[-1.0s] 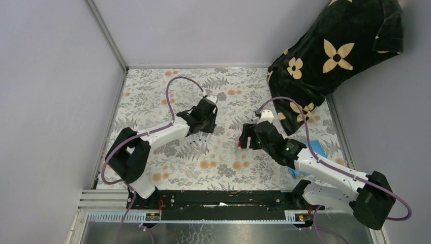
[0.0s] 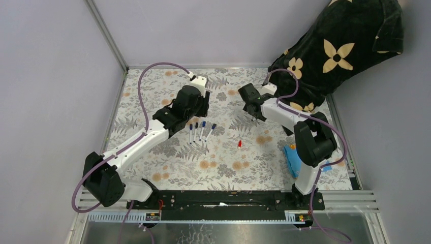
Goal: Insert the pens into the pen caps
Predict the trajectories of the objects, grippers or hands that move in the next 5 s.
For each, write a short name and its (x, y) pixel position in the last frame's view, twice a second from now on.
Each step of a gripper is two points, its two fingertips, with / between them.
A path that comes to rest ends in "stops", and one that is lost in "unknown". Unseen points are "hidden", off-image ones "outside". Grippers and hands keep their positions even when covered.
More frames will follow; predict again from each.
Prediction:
white uncapped pen: (254, 116) (254, 116) (254, 116) (254, 120) (237, 116) (232, 107) (225, 103) (218, 103) stops
robot's left gripper: (200, 103)/(208, 105) (200, 103)/(208, 105) (200, 104)/(208, 106) (201, 105)/(208, 107) (205, 108)/(213, 110) (212, 105)/(219, 108) (217, 106)/(224, 112) (218, 107)/(222, 110) (220, 109)/(220, 109) (214, 104)/(215, 104) (215, 105)/(216, 105)
robot's right gripper: (252, 109)/(263, 115) (256, 115)/(266, 120) (259, 116)/(264, 118) (258, 119)/(259, 120) (237, 112)/(238, 113) (232, 105)/(232, 104) (225, 100)/(226, 100) (217, 104)/(218, 103) (217, 104)/(217, 104) (219, 107)/(222, 104) (233, 115)/(239, 114)

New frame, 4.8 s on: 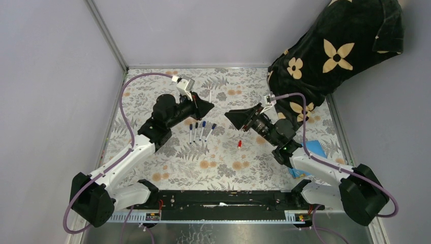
white uncapped pen: (210, 99) (221, 109) (230, 110) hidden hidden hidden hidden (233, 140) stops
robot's left gripper: (213, 104)/(214, 104) (224, 113)/(224, 113) (232, 114)/(232, 114) (228, 142)/(229, 142) (231, 144)/(231, 145) (231, 142)/(234, 143) (229, 129)/(235, 131) (202, 102)/(211, 103) (159, 109)/(177, 108) (149, 112)/(169, 107) (149, 112)/(169, 108)
robot's right gripper: (226, 113)/(230, 110) (244, 116)/(251, 117) (252, 120)/(259, 122) (257, 126)/(264, 128) (256, 129)/(263, 131) (256, 130)/(264, 132) (258, 126)/(268, 129) (260, 119)/(277, 120) (281, 108)/(303, 109) (284, 112)/(306, 113) (282, 112)/(303, 114)

